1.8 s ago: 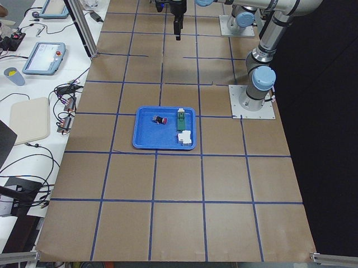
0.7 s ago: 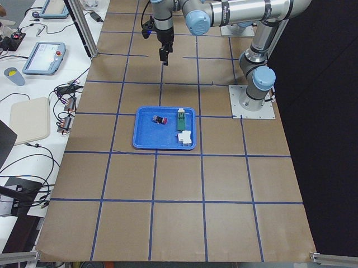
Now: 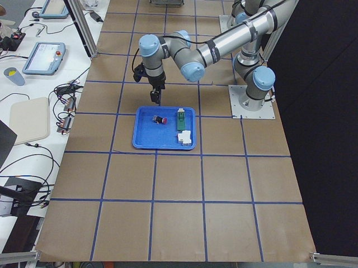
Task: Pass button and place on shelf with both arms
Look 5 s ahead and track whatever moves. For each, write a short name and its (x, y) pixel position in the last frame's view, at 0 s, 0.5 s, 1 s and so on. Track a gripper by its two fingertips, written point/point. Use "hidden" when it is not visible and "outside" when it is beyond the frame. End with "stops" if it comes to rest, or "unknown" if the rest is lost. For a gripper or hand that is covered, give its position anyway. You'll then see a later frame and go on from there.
red and black push button: (160, 120) (160, 120) (160, 120) (159, 119) (158, 118) (158, 102) (159, 73) (159, 45) (165, 29) (170, 18) (173, 16)
robot's left gripper: (159, 105)/(164, 91) (160, 122)/(165, 109) (164, 127)/(168, 115) (165, 128)/(169, 117) (165, 125)/(168, 120) (158, 116)/(163, 112) (154, 84)/(160, 81) (157, 51)/(163, 50) (163, 30)/(169, 30) (168, 24)/(174, 24) (172, 21)/(179, 21)

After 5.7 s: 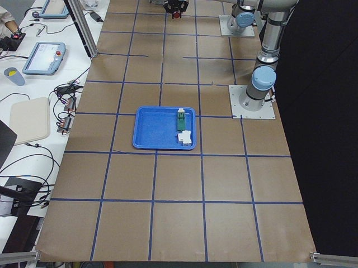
robot's right gripper: outside outside outside (165, 4)/(179, 4) (167, 7)/(181, 7) (170, 10)/(184, 10) (170, 10)/(183, 10) (168, 10)/(182, 10) (168, 11)/(182, 11) stops

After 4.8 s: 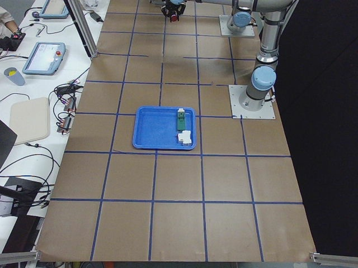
robot's left gripper: (171, 25)/(177, 23) (171, 25)/(177, 24) (171, 25)/(177, 24) (171, 25)/(177, 24) (171, 25)/(177, 24) (171, 25)/(177, 24) (167, 24)/(180, 22) (167, 22)/(181, 20) (167, 20)/(182, 17) (159, 27)/(172, 19) (157, 39)/(164, 27)
robot's right gripper: (167, 13)/(181, 13) (167, 14)/(181, 14) (167, 16)/(181, 15) (168, 16)/(181, 16) (170, 17)/(177, 17) (170, 17)/(177, 17) (170, 16)/(176, 16) (165, 11)/(171, 11) (165, 6)/(171, 6) outside outside

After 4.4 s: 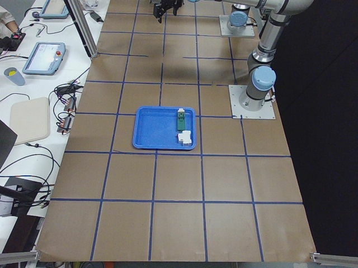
robot's left gripper: (160, 25)/(174, 18) (156, 38)/(164, 27) (163, 43)/(165, 31) (168, 38)/(166, 26) stops
robot's right gripper: outside outside outside outside outside outside outside outside outside (179, 1)/outside outside

